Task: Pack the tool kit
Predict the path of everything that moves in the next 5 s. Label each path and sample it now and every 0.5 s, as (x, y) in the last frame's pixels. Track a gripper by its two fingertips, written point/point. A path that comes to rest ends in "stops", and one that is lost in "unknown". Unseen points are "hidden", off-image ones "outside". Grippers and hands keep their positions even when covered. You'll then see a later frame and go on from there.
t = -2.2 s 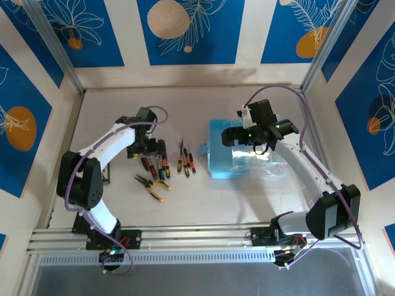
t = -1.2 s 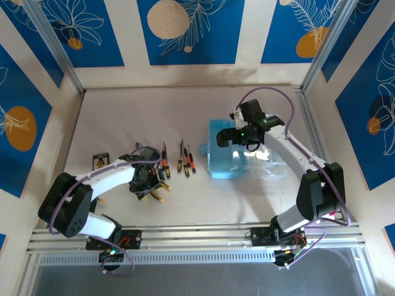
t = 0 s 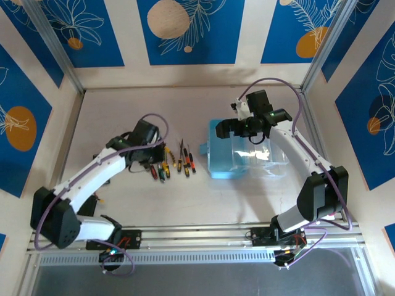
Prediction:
yellow and black pliers: (165, 157) (190, 133) (206, 119) (213, 121) (220, 127) (219, 137) (217, 142) (217, 145) (218, 148) stops
robot's left gripper: (162, 157)/(162, 157) (197, 126)/(198, 126) (205, 126)/(205, 126) (201, 128)/(210, 128) (162, 124)/(180, 122) (147, 143)/(167, 139) (146, 144)/(166, 139) (138, 152)/(159, 148) (127, 163)/(143, 160) (130, 158)/(145, 155) (136, 158)/(143, 157)
robot's right gripper: (219, 133)/(238, 131) (208, 130)/(218, 129) (207, 127)/(211, 127) (215, 128)/(216, 128) (226, 136)/(227, 136) (220, 146)/(222, 146) (215, 140)/(221, 141) (205, 134)/(225, 134) (201, 135)/(221, 133) stops

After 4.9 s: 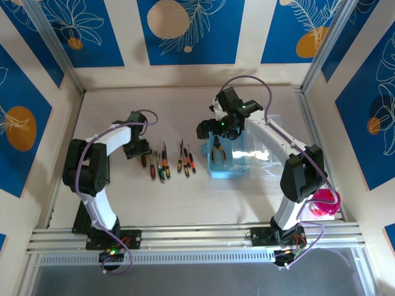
ratchet with dark red handle: (143, 154) (140, 155) (148, 148) (183, 133) (203, 135) (205, 133) (220, 135) (237, 134) (242, 136) (244, 137) (247, 138)
robot's left gripper: (135, 157)/(145, 155) (141, 157)/(141, 157) (143, 150)/(144, 149) (189, 136)/(189, 136) (205, 137)/(205, 137) (207, 136)/(208, 136) (174, 126)/(190, 126) (135, 141)/(156, 138) (137, 149)/(158, 146) stops
robot's right gripper: (202, 136)/(222, 134) (202, 136)/(222, 134) (205, 134)/(224, 134) (200, 119)/(215, 122) (200, 119)/(211, 124) (203, 123)/(203, 123) (218, 125)/(219, 125) (239, 125)/(240, 125) (240, 127)/(241, 127) (246, 129)/(247, 129) (248, 130)/(249, 130)

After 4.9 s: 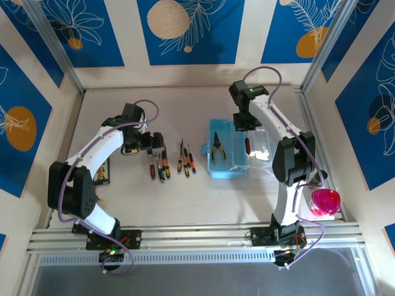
ratchet with dark red handle: (247, 138) (246, 139) (247, 141) (255, 145) stops
file with black and yellow handle: (167, 161) (167, 161) (167, 161) (167, 161) (167, 161) (167, 161) (167, 162) (169, 165) (170, 163) (173, 152) (194, 134)
robot's left gripper: (139, 149)/(159, 145) (139, 149)/(160, 146) (139, 150)/(159, 146) (139, 150)/(160, 147) (139, 150)/(160, 147) (162, 144)/(180, 144) (166, 156)/(175, 156) (166, 173)/(173, 172) (169, 173)/(170, 173) (172, 163)/(173, 163) (195, 143)/(195, 143)
robot's right gripper: (248, 130)/(249, 130) (248, 131)/(249, 131) (246, 132)/(251, 131) (242, 132)/(253, 130) (229, 127)/(252, 123) (220, 130)/(242, 126) (218, 131)/(240, 128) (218, 134)/(240, 131) (222, 135)/(243, 133) (223, 133)/(245, 132) (219, 126)/(237, 128)

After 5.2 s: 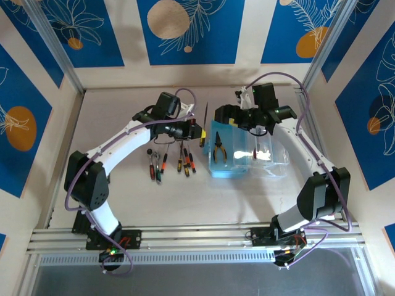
file with black and yellow handle: (204, 126) (213, 122) (229, 125) (266, 133) (268, 137) (266, 139) stops
orange and black screwdriver: (165, 159) (165, 159) (165, 159) (165, 159) (165, 159) (165, 159) (165, 159) (165, 159) (165, 159) (172, 151) (190, 133)
robot's left gripper: (203, 137)/(204, 136) (211, 133)/(211, 133) (196, 136)/(210, 130) (152, 137)/(173, 136) (150, 142)/(171, 141) (150, 144)/(171, 143) (149, 149)/(167, 149) (162, 158)/(168, 158) (163, 158)/(167, 159) (167, 158)/(167, 158) (197, 122)/(197, 122)
robot's right gripper: (215, 118)/(230, 122) (208, 119)/(213, 121) (229, 117)/(229, 117) (269, 129)/(269, 129) (266, 133)/(266, 133) (265, 134)/(270, 134) (248, 128)/(271, 127) (242, 128)/(264, 127) (242, 130)/(264, 129) (243, 129)/(265, 129) (224, 123)/(241, 124)

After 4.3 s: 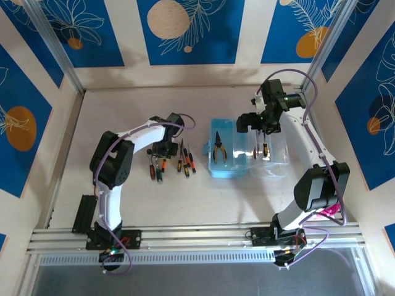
orange and black screwdriver: (165, 158) (183, 140) (201, 122) (226, 119) (254, 127) (283, 135) (282, 141) (280, 145) stops
robot's left gripper: (166, 158)/(166, 158) (181, 136)/(181, 136) (208, 116)/(208, 115) (209, 114)/(210, 114) (160, 119)/(181, 117) (144, 141)/(166, 141) (144, 143)/(166, 143) (143, 145)/(165, 145) (141, 155)/(162, 156) (143, 158)/(155, 157) (149, 159)/(152, 158)
robot's right gripper: (242, 130)/(265, 129) (235, 124)/(255, 125) (208, 124)/(219, 125) (206, 123)/(206, 123) (249, 121)/(249, 121) (283, 142)/(283, 142) (282, 148)/(283, 148) (276, 147)/(287, 148) (265, 134)/(290, 136) (258, 135)/(283, 136) (258, 135)/(282, 136)

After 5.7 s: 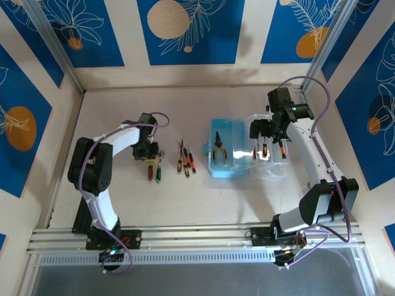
ratchet with red handle: (151, 165) (166, 148) (188, 135) (196, 129) (203, 128) (216, 133) (231, 139) (245, 145) (248, 146) stops
robot's left gripper: (150, 159)/(151, 159) (160, 144)/(161, 144) (189, 127)/(189, 126) (197, 122)/(198, 121) (192, 124)/(199, 118) (152, 131)/(171, 126) (149, 139)/(169, 135) (149, 140)/(168, 135) (149, 143)/(168, 138) (163, 153)/(177, 152) (173, 162)/(182, 163)
robot's right gripper: (257, 135)/(281, 136) (251, 134)/(275, 135) (208, 129)/(225, 130) (190, 132)/(199, 132) (196, 133)/(197, 133) (232, 135)/(234, 135) (249, 142)/(251, 142) (247, 145)/(253, 144) (233, 144)/(255, 140) (219, 139)/(241, 134) (221, 139)/(243, 135)

